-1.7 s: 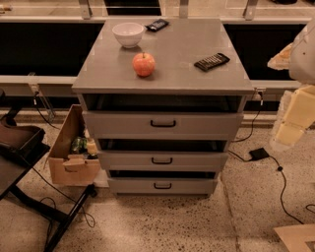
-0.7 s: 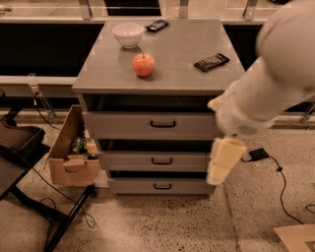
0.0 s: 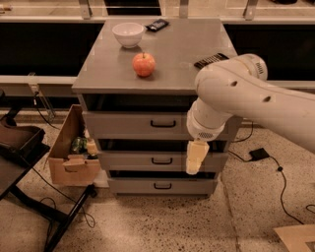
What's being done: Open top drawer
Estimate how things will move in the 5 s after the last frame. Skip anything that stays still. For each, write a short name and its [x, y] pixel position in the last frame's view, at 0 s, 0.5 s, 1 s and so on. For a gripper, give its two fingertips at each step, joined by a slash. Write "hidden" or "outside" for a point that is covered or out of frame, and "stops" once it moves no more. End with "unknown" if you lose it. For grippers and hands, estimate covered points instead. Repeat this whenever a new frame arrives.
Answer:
gray drawer with black handle: [163, 117] [163, 117] [163, 117] [163, 117] [163, 117] [163, 117] [163, 117] [163, 119] [163, 122] stops
robot gripper: [191, 172]/[190, 115] [191, 173]/[190, 117] [195, 167]/[193, 115] [201, 159]/[198, 111] [201, 154]/[199, 109] [200, 150]/[198, 109] [201, 143]/[199, 112] [202, 131]/[201, 124] [202, 131]/[202, 127] [203, 133]/[203, 128] [205, 134]/[204, 129]

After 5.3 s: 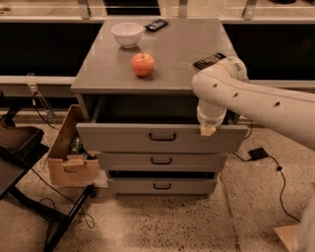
gray drawer with black handle: [162, 125] [163, 126] [163, 127] [163, 129] [163, 129] stops
robot gripper: [206, 135]/[205, 130] [208, 137]/[207, 133] [209, 139]/[209, 135] [211, 141]/[210, 136] [212, 141]/[211, 137] [212, 141]/[211, 137] [212, 141]/[211, 137] [211, 156]/[210, 124] [211, 161]/[209, 120] [211, 166]/[209, 121] [212, 173]/[210, 134]

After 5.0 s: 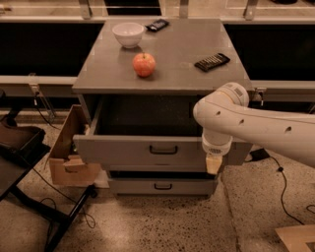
gray drawer with black handle: [163, 131] [163, 135] [163, 139] [163, 140] [162, 141] [163, 143] [163, 146] [162, 149] [162, 150] [162, 152] [163, 154]
robot gripper: [212, 173]/[210, 134] [213, 170]/[212, 143] [215, 167]/[214, 152] [216, 167]/[215, 160] [216, 167]/[215, 162] [217, 172]/[216, 166] [219, 177]/[218, 172] [219, 183]/[218, 177] [220, 185]/[219, 179] [221, 188]/[220, 182] [223, 190]/[222, 185]

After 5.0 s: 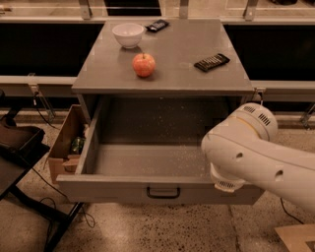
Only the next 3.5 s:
robot gripper: [223, 190]/[222, 185] [226, 191]/[223, 181] [234, 203]/[230, 181] [245, 219]/[239, 183] [256, 236]/[248, 185] [253, 232]/[247, 177] [250, 228]/[246, 168] [267, 206]/[264, 137]

